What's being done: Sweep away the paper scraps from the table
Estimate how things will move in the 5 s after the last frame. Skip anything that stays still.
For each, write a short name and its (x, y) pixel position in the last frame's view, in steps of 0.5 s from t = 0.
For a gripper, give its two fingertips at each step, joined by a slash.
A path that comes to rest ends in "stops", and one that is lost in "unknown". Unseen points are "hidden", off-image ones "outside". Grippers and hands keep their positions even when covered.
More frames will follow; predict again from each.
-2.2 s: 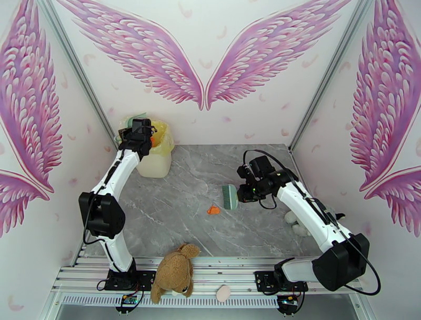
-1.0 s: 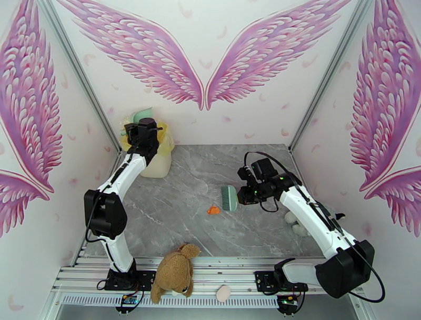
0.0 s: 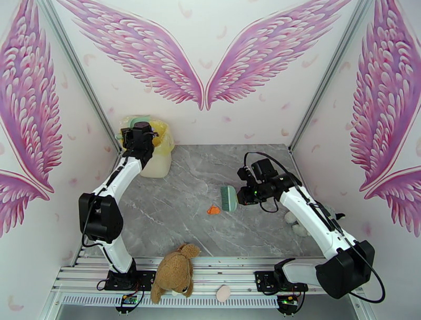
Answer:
green dustpan: (137, 128) (151, 132) (138, 128) (132, 124) (157, 148) (185, 173) (197, 191) stops
purple paper scrap: (153, 132) (163, 136) (157, 132) hidden hidden hidden hidden hidden hidden hidden hidden
left gripper: (124, 132)/(126, 137) (136, 133)/(137, 138) (124, 130)/(126, 135) (119, 128)/(122, 132) (144, 152)/(147, 156) (171, 178)/(174, 182) (184, 194)/(186, 198) stops

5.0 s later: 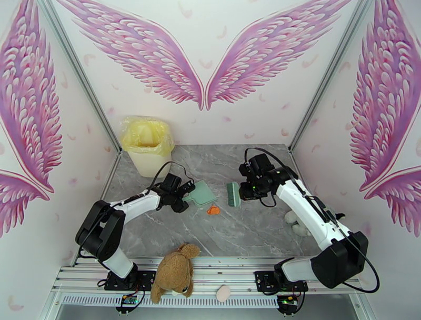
green dustpan: (199, 194) (199, 194) (199, 193) (195, 197) (191, 201) (187, 205) (188, 213) (193, 216) (197, 214) (198, 210) (190, 195)
green hand brush: (237, 194) (236, 194) (236, 194) (237, 194) (238, 194) (239, 194) (241, 195) (235, 198) (225, 201) (221, 197) (232, 190)
orange paper scrap: (214, 211) (214, 211) (214, 211) (214, 211) (214, 211) (214, 211) (214, 211) (214, 210) (209, 210) (201, 208) (194, 195)
left gripper: (185, 196)/(187, 200) (185, 196)/(187, 200) (185, 195)/(187, 199) (182, 198)/(184, 202) (178, 201)/(180, 206) (174, 205)/(176, 209) (174, 211)/(175, 215) (179, 212)/(180, 217) (183, 210)/(183, 215) (184, 207)/(185, 212) (176, 195)/(178, 200)
right gripper: (241, 195)/(241, 190) (240, 195)/(240, 190) (239, 195)/(239, 190) (240, 195)/(240, 190) (242, 195)/(241, 190) (243, 195)/(242, 190) (243, 195)/(242, 191) (238, 198)/(237, 193) (229, 200)/(228, 195) (226, 197)/(225, 192) (237, 191)/(236, 186)

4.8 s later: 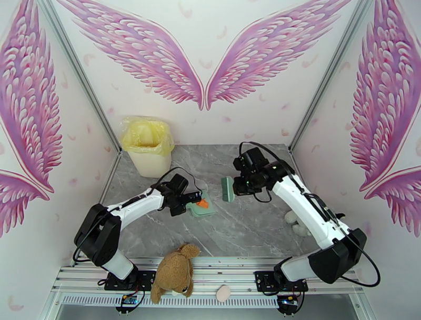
green dustpan: (199, 205) (178, 180) (157, 155) (137, 130) (141, 130) (145, 131) (148, 131) (142, 125) (137, 119) (165, 141) (192, 175)
green hand brush: (232, 189) (234, 190) (236, 192) (238, 194) (238, 195) (238, 196) (238, 198) (237, 198) (237, 198) (236, 192) (233, 183)
orange paper scrap: (202, 204) (182, 182) (161, 159) (141, 136) hidden hidden hidden hidden hidden hidden hidden
left gripper: (184, 204)/(186, 209) (164, 182)/(167, 186) (144, 160)/(147, 164) (124, 138)/(128, 141) (128, 137)/(132, 141) (133, 137)/(136, 141) (135, 136)/(138, 141) (130, 134)/(133, 138) (125, 132)/(129, 135) (150, 152)/(153, 156) (176, 182)/(179, 186)
right gripper: (236, 190)/(236, 186) (238, 192)/(238, 187) (240, 193)/(240, 189) (242, 195)/(242, 190) (242, 196)/(242, 192) (242, 198)/(242, 193) (242, 199)/(242, 194) (242, 199)/(242, 194) (241, 199)/(241, 194) (240, 193)/(240, 188) (237, 184)/(238, 179)

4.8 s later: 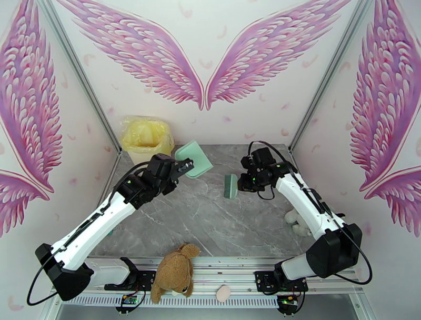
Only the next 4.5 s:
green dustpan: (192, 161) (191, 191) stops
left gripper: (174, 171)/(177, 174) (178, 195)/(181, 199) (179, 195)/(182, 199) (180, 196)/(183, 200) (168, 190)/(178, 197) (145, 177)/(170, 190) (136, 183)/(162, 189) (127, 188)/(154, 187) stops
right gripper: (239, 188)/(239, 183) (235, 180)/(236, 175) (238, 187)/(240, 182) (242, 194)/(245, 190) (247, 197)/(255, 192) (253, 198)/(270, 189) (255, 194)/(276, 189) (257, 191)/(281, 189) (252, 189)/(279, 189) (251, 187)/(278, 187)

